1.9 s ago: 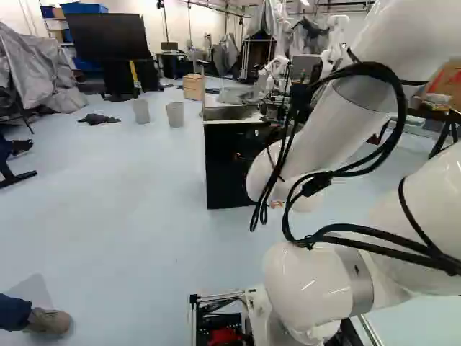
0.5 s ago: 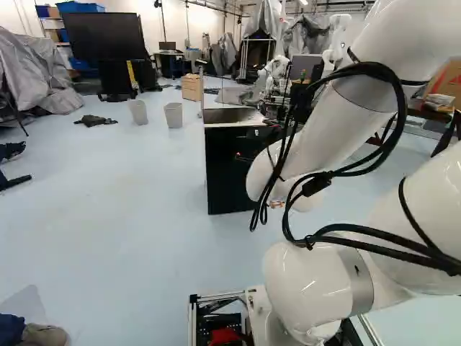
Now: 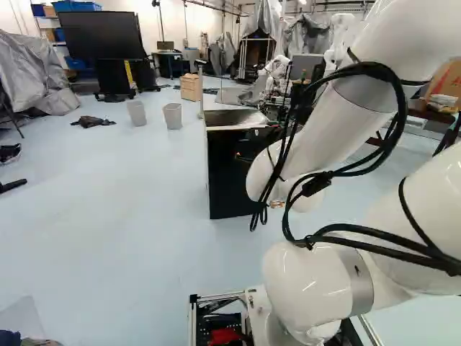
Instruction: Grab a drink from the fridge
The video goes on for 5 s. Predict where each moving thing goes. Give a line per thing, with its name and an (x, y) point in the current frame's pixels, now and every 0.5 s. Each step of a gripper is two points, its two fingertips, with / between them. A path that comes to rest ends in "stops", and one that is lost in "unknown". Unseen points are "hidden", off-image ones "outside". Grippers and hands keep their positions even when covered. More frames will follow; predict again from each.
black mini fridge door: (241, 174) (245, 177) (249, 180) (254, 181) (258, 183) stops
robot's right gripper: (238, 155)/(270, 154) (238, 155)/(270, 154) (238, 155)/(270, 154) (238, 155)/(270, 154) (238, 155)/(270, 154) (238, 155)/(270, 154) (235, 154)/(267, 153) (229, 150)/(259, 150) (222, 149)/(251, 149) (218, 148)/(247, 149) (217, 147)/(245, 149)

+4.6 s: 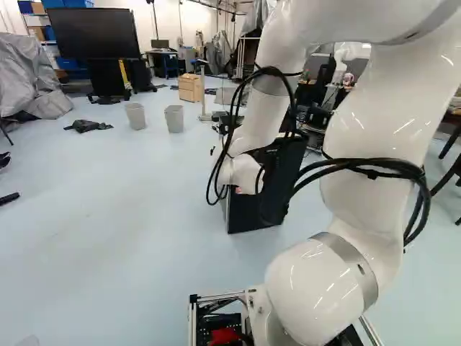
robot's right gripper: (218, 148)/(246, 149) (217, 147)/(244, 150) (216, 150)/(243, 153) (216, 152)/(242, 157) (217, 148)/(242, 155) (222, 145)/(246, 154) (223, 142)/(246, 153) (227, 143)/(249, 153) (230, 143)/(252, 154) stops

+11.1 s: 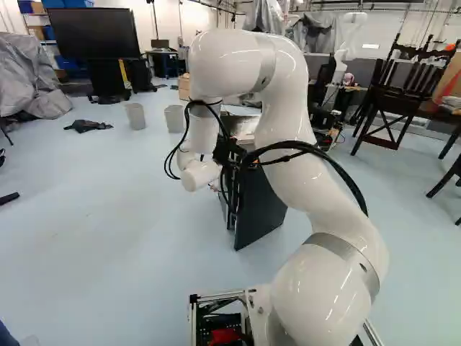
black mini fridge door: (265, 194) (265, 194) (264, 193) (264, 193) (265, 194) (267, 197) (269, 200) (272, 203) (277, 207) (283, 209) (288, 210)
robot's right gripper: (235, 148)/(256, 161) (235, 149)/(257, 162) (236, 150)/(259, 163) (240, 152)/(263, 165) (245, 155)/(268, 169) (250, 159)/(274, 173) (256, 163)/(281, 177) (264, 167)/(290, 182) (274, 174)/(302, 189) (282, 177)/(311, 194) (290, 178)/(318, 196)

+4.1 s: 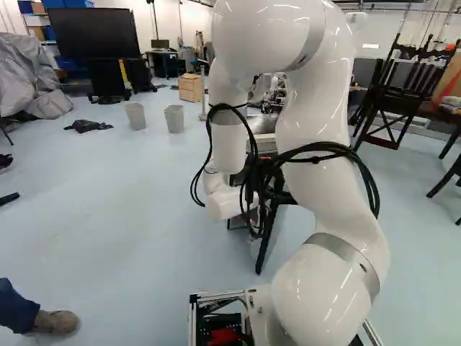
black mini fridge door: (278, 208) (284, 209) (290, 210) (295, 211) (300, 211) (305, 211) (311, 210) (317, 209) (323, 206) (327, 204) (330, 201)
robot's right gripper: (276, 175)/(305, 191) (284, 177)/(312, 194) (292, 178)/(319, 197) (300, 178)/(327, 199) (310, 178)/(334, 201) (318, 178)/(339, 204) (326, 177)/(343, 203) (334, 176)/(348, 203) (342, 175)/(353, 202) (349, 175)/(358, 202) (357, 175)/(362, 202)

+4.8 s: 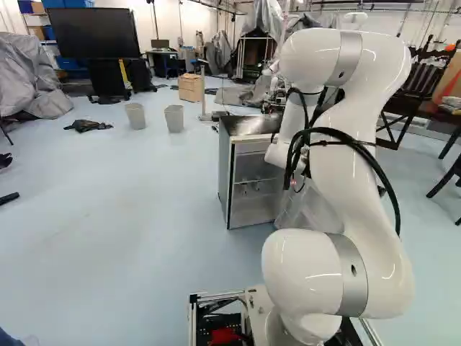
robot's right gripper: (353, 176)/(359, 203) (361, 175)/(365, 202) (363, 175)/(367, 202) (351, 169)/(366, 195) (334, 164)/(358, 186) (319, 162)/(348, 180) (301, 157)/(332, 170) (282, 158)/(312, 167) (265, 163)/(293, 167) (261, 170)/(288, 174) (264, 175)/(293, 180)

